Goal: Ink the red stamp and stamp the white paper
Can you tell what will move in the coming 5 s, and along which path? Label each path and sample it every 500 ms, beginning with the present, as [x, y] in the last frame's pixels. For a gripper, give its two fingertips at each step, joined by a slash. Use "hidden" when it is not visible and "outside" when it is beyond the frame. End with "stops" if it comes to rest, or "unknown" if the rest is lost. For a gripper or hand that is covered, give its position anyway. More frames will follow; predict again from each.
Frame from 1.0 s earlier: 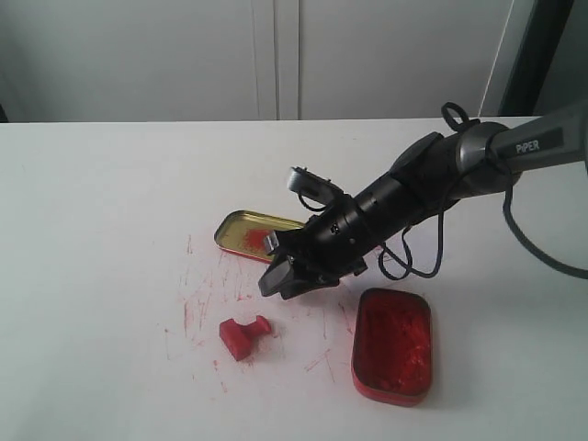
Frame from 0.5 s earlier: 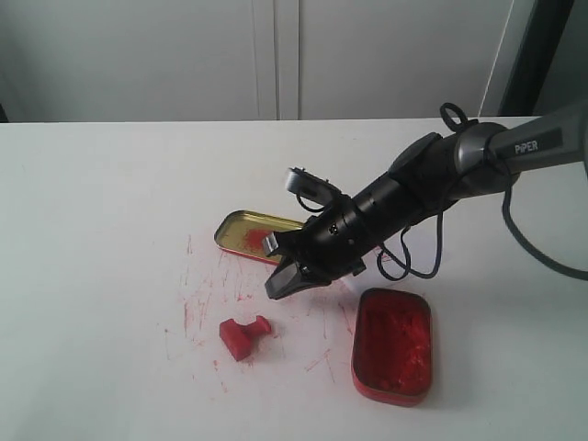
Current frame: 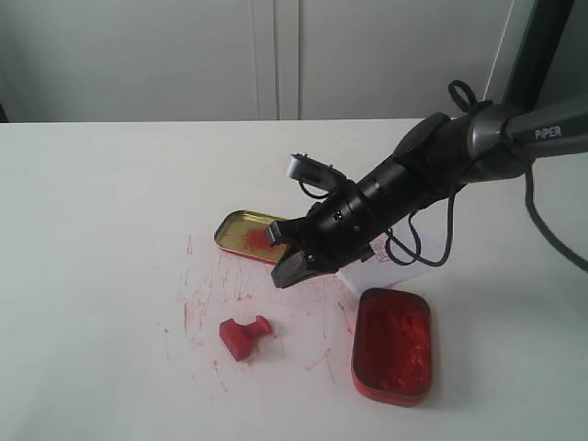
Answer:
robot's right gripper: [271, 283]/[271, 283] [331, 263]/[331, 263] [370, 260]/[370, 260] [445, 241]/[446, 241] [536, 238]/[536, 238] [547, 258]/[548, 258] outside outside outside outside outside

